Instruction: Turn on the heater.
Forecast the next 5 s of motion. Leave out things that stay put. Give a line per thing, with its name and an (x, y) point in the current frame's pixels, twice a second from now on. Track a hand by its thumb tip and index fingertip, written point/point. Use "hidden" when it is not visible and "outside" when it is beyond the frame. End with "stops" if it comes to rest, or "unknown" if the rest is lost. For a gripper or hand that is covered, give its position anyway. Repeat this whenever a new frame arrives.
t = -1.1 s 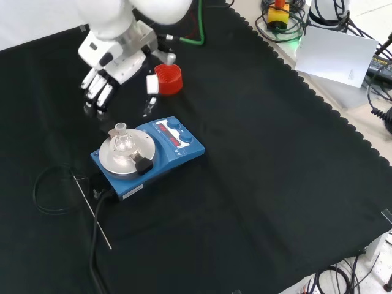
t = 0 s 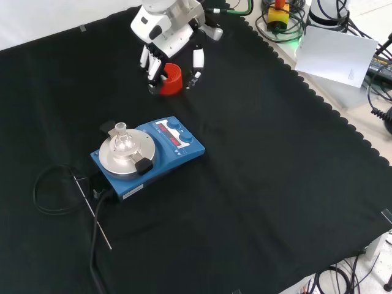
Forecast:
white and black robot hand: (188, 88)/(154, 92) (193, 97)/(164, 104) (199, 105)/(173, 116) (207, 110)/(180, 122) (212, 112)/(185, 127) (213, 114)/(186, 130) (212, 115)/(185, 131) (212, 117)/(185, 133) stops

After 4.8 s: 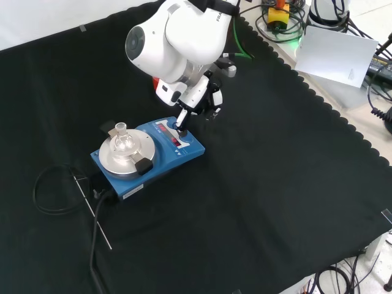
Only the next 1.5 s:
white and black robot hand: (211, 118)/(183, 135) (211, 118)/(183, 135) (209, 113)/(180, 129) (206, 104)/(175, 121)

